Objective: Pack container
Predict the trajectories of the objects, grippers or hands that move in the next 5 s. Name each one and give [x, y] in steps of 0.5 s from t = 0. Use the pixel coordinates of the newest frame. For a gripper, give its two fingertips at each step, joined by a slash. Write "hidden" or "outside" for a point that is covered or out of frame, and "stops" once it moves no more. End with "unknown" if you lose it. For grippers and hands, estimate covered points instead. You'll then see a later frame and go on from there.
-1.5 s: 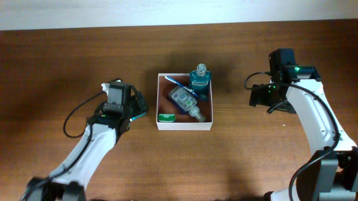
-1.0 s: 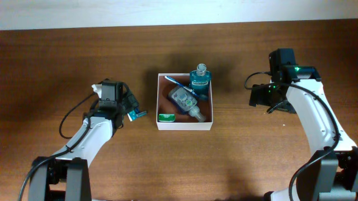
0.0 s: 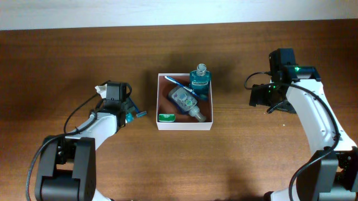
teal toothpaste tube: [123, 104] [128, 93] [133, 82] [169, 99] [171, 109] stops
blue disposable razor: [136, 107] [136, 107] [136, 107] hidden [136, 107] [136, 107] [135, 107] [134, 107] [142, 101] [163, 90] [167, 101]
robot's left gripper: [116, 107]/[125, 102] [119, 103]/[119, 103] [126, 79]/[126, 79] [151, 84]/[176, 80] [122, 99]/[146, 89] [126, 109]/[141, 101] [128, 106]/[135, 103] [131, 105]/[132, 104] [133, 81]/[134, 80] [164, 85]/[165, 84] [154, 85]/[178, 80]

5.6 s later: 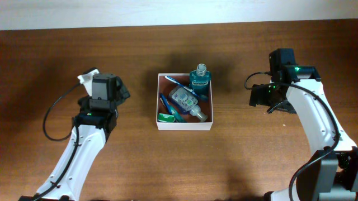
robot's left gripper: [92, 98]/[117, 84] [90, 100]/[115, 86] [90, 100]/[115, 86] [90, 100]/[115, 86] [90, 100]/[115, 87] [90, 100]/[115, 87] [90, 100]/[115, 87] [90, 100]/[115, 87] [90, 100]/[115, 87] [90, 101]/[115, 88] [83, 123]/[109, 108]
robot's right gripper: [255, 103]/[283, 108] [255, 103]/[283, 108] [256, 100]/[285, 105] [293, 33]/[329, 42] [284, 102]/[325, 102] [258, 116]/[292, 112] [251, 123]/[282, 118] stops

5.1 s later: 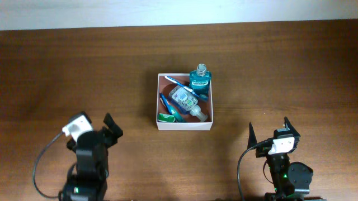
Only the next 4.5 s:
robot's left gripper: [83, 129]/[108, 114] [85, 137]/[108, 123] [82, 132]/[111, 125] [82, 130]/[114, 126] stops

